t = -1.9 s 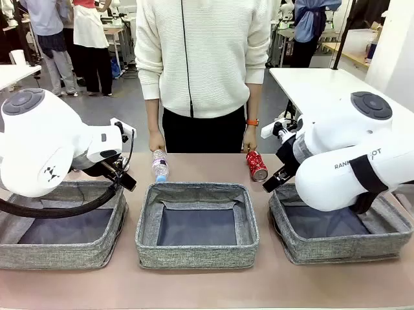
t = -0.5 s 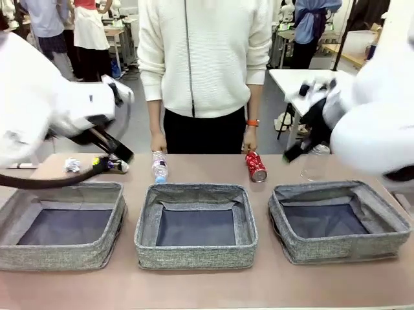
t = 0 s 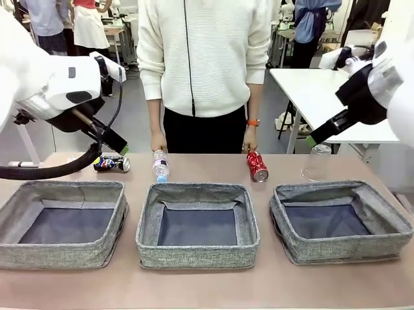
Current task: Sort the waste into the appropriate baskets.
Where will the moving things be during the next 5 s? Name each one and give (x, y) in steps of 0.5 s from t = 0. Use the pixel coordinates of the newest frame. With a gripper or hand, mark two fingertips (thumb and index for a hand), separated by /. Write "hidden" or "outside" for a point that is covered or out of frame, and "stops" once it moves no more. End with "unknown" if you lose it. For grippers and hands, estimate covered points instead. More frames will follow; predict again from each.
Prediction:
hand on the left: (164, 154)/(159, 160) (164, 154)/(159, 160) (164, 154)/(160, 160) (163, 150)/(157, 154) (151, 142)/(138, 146) (138, 134)/(118, 140) (136, 134)/(116, 140) (139, 134)/(118, 140) stops
robot's left gripper: (120, 150)/(96, 132) (49, 149)/(42, 157) (4, 133)/(11, 157) (0, 131)/(8, 156) (0, 133)/(8, 157) (0, 131)/(8, 156) (12, 140)/(15, 159) (70, 155)/(66, 148) (71, 161)/(80, 140) (70, 168)/(79, 148) (83, 159)/(89, 139)
robot's right gripper: (336, 125)/(310, 139) (360, 162)/(348, 151) (402, 169)/(409, 135) (396, 175)/(400, 143) (400, 176)/(404, 144) stops

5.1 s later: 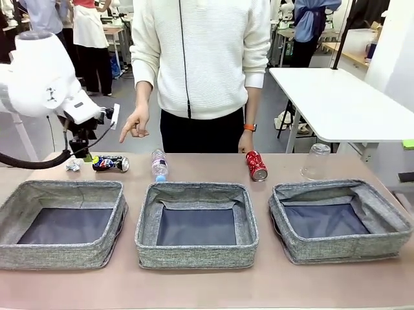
black Pepsi can: (111, 163) (111, 163) (111, 163) (111, 163) (110, 163) (110, 162) (102, 157) (80, 138) (92, 136) (103, 132) (153, 96)
hand on the left: (141, 136)/(120, 142) (143, 136)/(124, 143) (144, 136)/(126, 144) (144, 137)/(126, 145) (145, 137)/(127, 145) (145, 137)/(127, 145) (148, 138)/(134, 145) (153, 144)/(150, 150) (151, 153)/(145, 159) (151, 154)/(146, 160) (157, 154)/(153, 160)
hand on the right: (240, 154)/(245, 159) (240, 154)/(245, 159) (240, 154)/(245, 160) (240, 155)/(246, 160) (241, 155)/(246, 160) (240, 155)/(246, 160) (238, 154)/(243, 160) (232, 154)/(238, 160) (228, 154)/(233, 160) (231, 155)/(236, 160) (237, 155)/(243, 161)
robot's left gripper: (88, 159)/(94, 139) (102, 164)/(110, 146) (107, 169)/(113, 155) (109, 170)/(114, 160) (102, 170)/(105, 164) (102, 170)/(105, 164) (97, 166)/(100, 161) (74, 150)/(68, 148) (97, 147)/(85, 145) (105, 143)/(92, 143) (167, 98)/(144, 104)

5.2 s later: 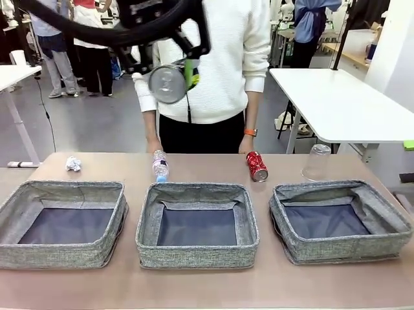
black Pepsi can: (173, 81) (204, 30) (209, 21) (209, 22) (208, 23) (208, 23) (208, 23) (212, 29) (255, 108) (307, 172) (337, 176)
hand on the left: (160, 154)/(155, 160) (172, 155)/(167, 161) (167, 154)/(162, 161) (160, 154)/(156, 160) stops
hand on the right: (240, 156)/(245, 161) (249, 158)/(253, 163) (243, 158)/(247, 163) (238, 156)/(241, 161) (236, 153)/(235, 157) (246, 134)/(244, 142) (272, 134)/(291, 147) (279, 137)/(303, 151) stops
robot's left gripper: (190, 87)/(166, 93) (222, 40)/(195, 45) (227, 33)/(200, 38) (226, 34)/(199, 39) (226, 34)/(199, 40) (226, 35)/(199, 40) (226, 35)/(199, 40) (226, 35)/(199, 40) (274, 116)/(250, 120) (326, 189)/(306, 186) (352, 182)/(334, 177)
robot's right gripper: (400, 177)/(403, 145) (400, 177)/(403, 145) (400, 177)/(403, 145) (400, 177)/(403, 145) (400, 177)/(403, 145) (400, 177)/(403, 146) (400, 177)/(403, 146) (400, 177)/(403, 146) outside outside outside

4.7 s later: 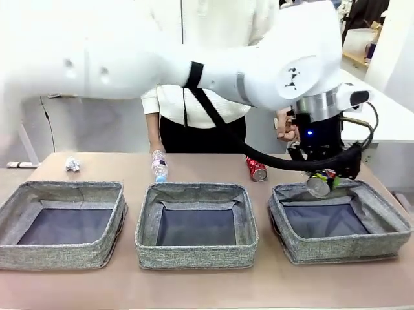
black Pepsi can: (323, 181) (338, 184) (323, 221) (325, 217) stops
hand on the left: (163, 154)/(158, 160) (162, 154)/(158, 160) (161, 154)/(157, 160) (160, 154)/(155, 160) (154, 154)/(149, 160) (148, 153)/(144, 160) (145, 153)/(140, 160) (151, 153)/(147, 160) (157, 154)/(153, 160) stops
hand on the right: (279, 137)/(304, 151) (280, 135)/(304, 149) (278, 135)/(302, 150) (276, 134)/(300, 148) (256, 141)/(274, 152) (237, 148)/(247, 156) (223, 154)/(227, 160) (228, 155)/(232, 160) (232, 155)/(236, 161) (238, 149)/(239, 155) (251, 132)/(252, 140)
robot's left gripper: (337, 187)/(319, 183) (355, 181)/(332, 175) (358, 186)/(325, 177) (363, 183)/(322, 173) (336, 143)/(293, 143) (195, 118)/(163, 141) (46, 123)/(36, 167) (7, 128)/(6, 177) (16, 125)/(12, 173) stops
robot's right gripper: outside outside outside outside outside (381, 170)/(384, 138) (353, 155)/(355, 115) (348, 156)/(349, 116) stops

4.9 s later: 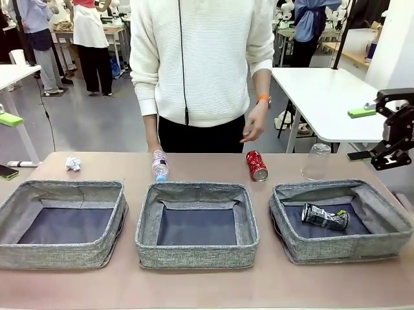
hand on the right: (245, 134)/(241, 142) (276, 124)/(296, 133) (283, 122)/(307, 132) stops
robot's right gripper: (348, 156)/(349, 115) (348, 156)/(349, 115) (348, 156)/(348, 117) (348, 153)/(340, 141) (348, 154)/(344, 147) (349, 164)/(345, 163) (358, 147)/(356, 151) (345, 147)/(342, 156) (329, 152)/(327, 161) (315, 153)/(312, 162) (309, 153)/(306, 161)

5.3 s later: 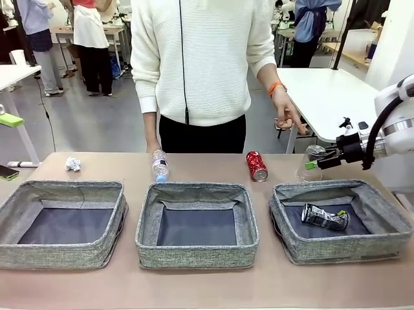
clear plastic cup: (311, 164) (316, 160) (322, 156) (356, 130) (368, 128) (371, 132) (363, 127) (317, 106) (260, 108) (230, 108) (228, 96)
hand on the left: (159, 154)/(155, 160) (159, 154)/(154, 160) (159, 154)/(154, 160) (154, 154)/(149, 160) (146, 154)/(141, 160) (138, 154)/(134, 160) (138, 154)/(133, 160) (143, 154)/(138, 161) (150, 154)/(146, 160) stops
hand on the right: (281, 124)/(304, 134) (281, 124)/(304, 134) (281, 124)/(305, 134) (257, 132)/(262, 139) (235, 144)/(238, 150) (219, 154)/(224, 160) (219, 154)/(224, 160) (223, 155)/(228, 161) (227, 156)/(232, 161) stops
robot's right gripper: (308, 155)/(306, 160) (307, 157)/(306, 159) (314, 156)/(313, 156) (346, 119)/(346, 119) (359, 126)/(358, 125) (359, 126)/(358, 125) (362, 132)/(361, 132) (305, 99)/(304, 98) (217, 115)/(215, 115) (220, 114)/(218, 114) (218, 95)/(215, 95)

